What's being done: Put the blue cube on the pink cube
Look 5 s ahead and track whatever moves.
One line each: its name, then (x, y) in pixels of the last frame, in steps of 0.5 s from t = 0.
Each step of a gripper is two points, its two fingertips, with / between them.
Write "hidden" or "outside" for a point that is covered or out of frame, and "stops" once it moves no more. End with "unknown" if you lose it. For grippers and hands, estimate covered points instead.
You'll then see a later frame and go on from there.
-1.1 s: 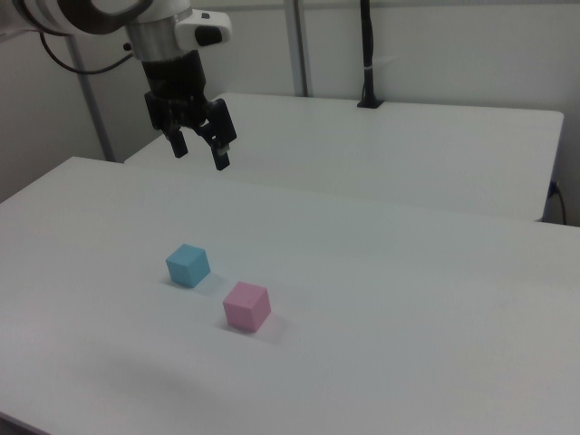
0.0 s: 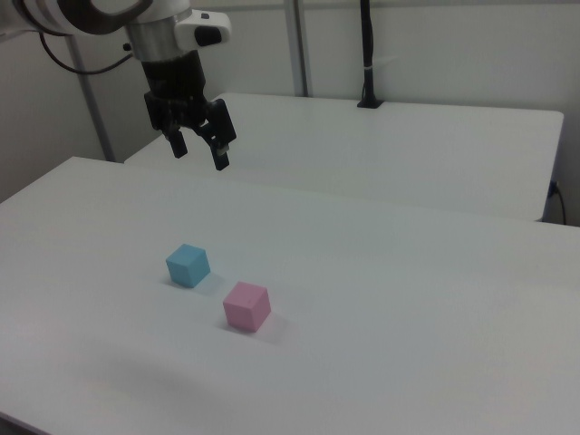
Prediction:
blue cube: (188, 266) (188, 266) (188, 266) (188, 266) (188, 266) (188, 266) (193, 261) (203, 252) (214, 243) (229, 260) (240, 279)
gripper: (223, 167)/(185, 156) (223, 167)/(185, 157) (221, 179)/(175, 172) (194, 196)/(154, 189) (195, 232)/(162, 226) (200, 259)/(171, 254) (199, 267)/(174, 262) (198, 260)/(182, 255) (214, 239)/(194, 236) (250, 272)/(227, 269) (254, 279)/(229, 277)

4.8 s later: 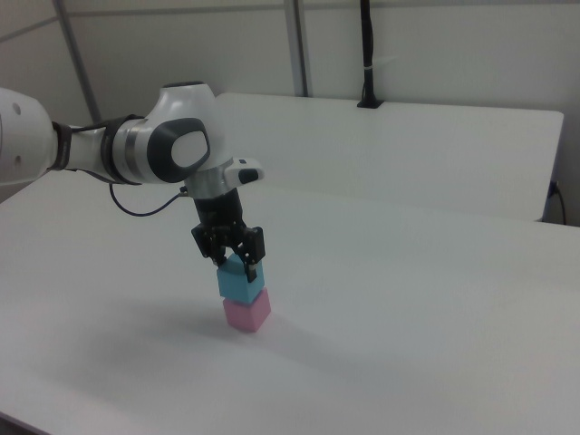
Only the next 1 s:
gripper: (253, 280)/(230, 277) (259, 278)/(224, 274) (257, 255)/(221, 251)

